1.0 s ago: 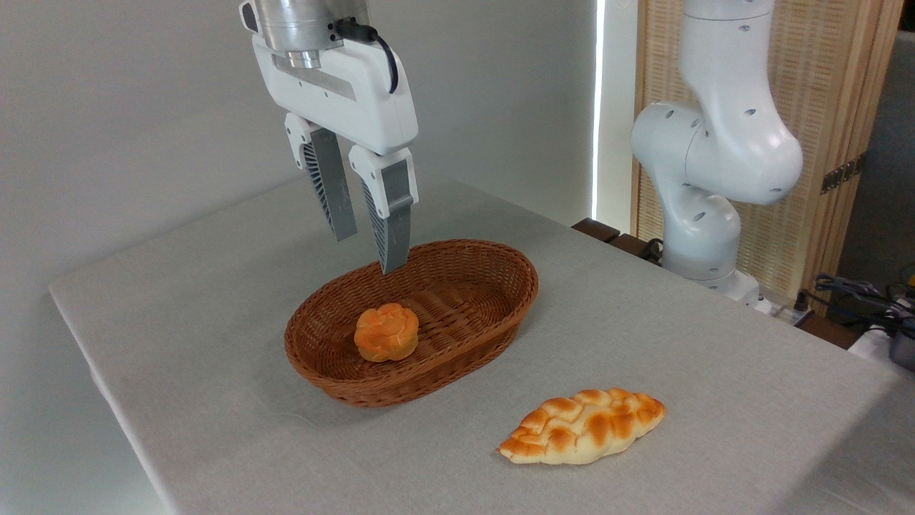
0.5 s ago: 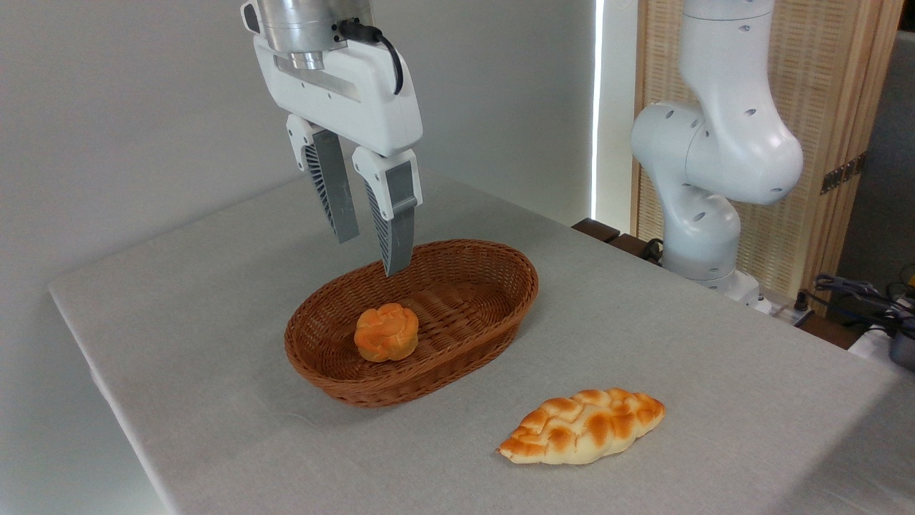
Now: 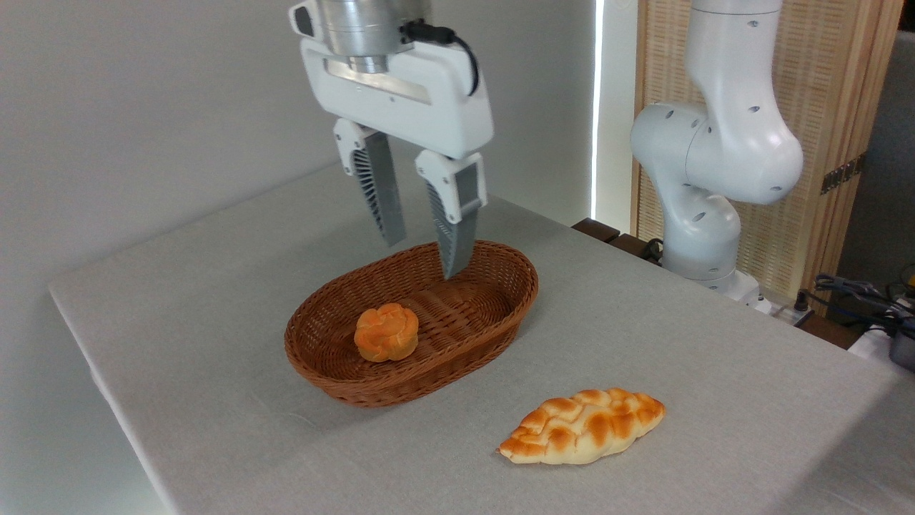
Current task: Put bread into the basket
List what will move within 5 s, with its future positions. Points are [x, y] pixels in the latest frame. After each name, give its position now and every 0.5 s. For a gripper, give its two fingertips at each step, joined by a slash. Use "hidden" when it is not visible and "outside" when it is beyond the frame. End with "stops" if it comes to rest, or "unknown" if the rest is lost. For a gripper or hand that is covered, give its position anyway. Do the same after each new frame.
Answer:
long braided bread: [583, 426] [583, 426] [583, 426] [583, 426] [583, 426] [581, 426] [579, 425] [579, 425] [578, 389] [489, 286] [445, 260]
robot gripper: [396, 242]/[455, 275] [456, 265]/[517, 294] [522, 296]/[577, 338] [569, 355]/[606, 407] [587, 379]/[617, 433] [587, 399]/[611, 441] [585, 419]/[600, 446] [585, 419]/[600, 446] [580, 375]/[595, 399] [490, 275]/[508, 293] [445, 247]/[464, 264]

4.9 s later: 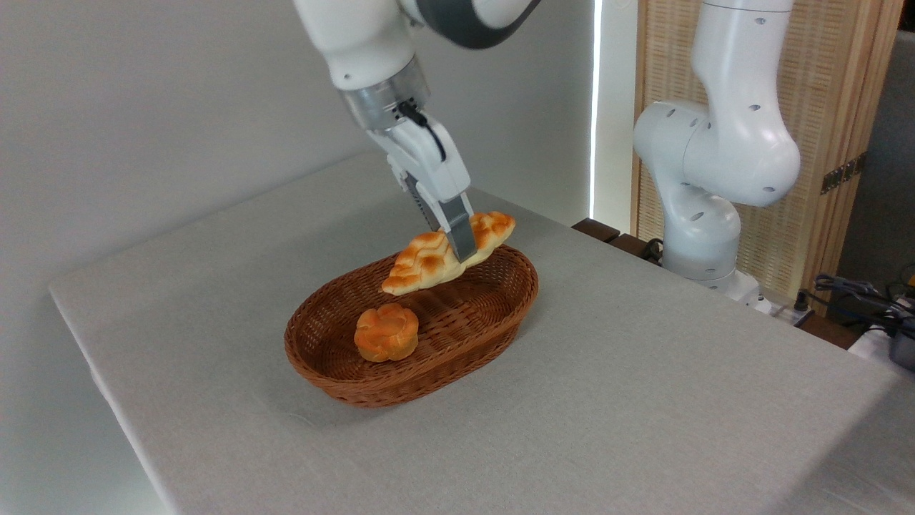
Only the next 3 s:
long braided bread: [448, 255] [435, 280] [435, 288] [436, 293] [437, 299] stops
robot gripper: [448, 242]/[466, 259] [433, 269]/[455, 286] [435, 278]/[455, 296] [404, 258]/[434, 283] [374, 238]/[414, 269] [343, 219]/[393, 256] [355, 231]/[403, 262]

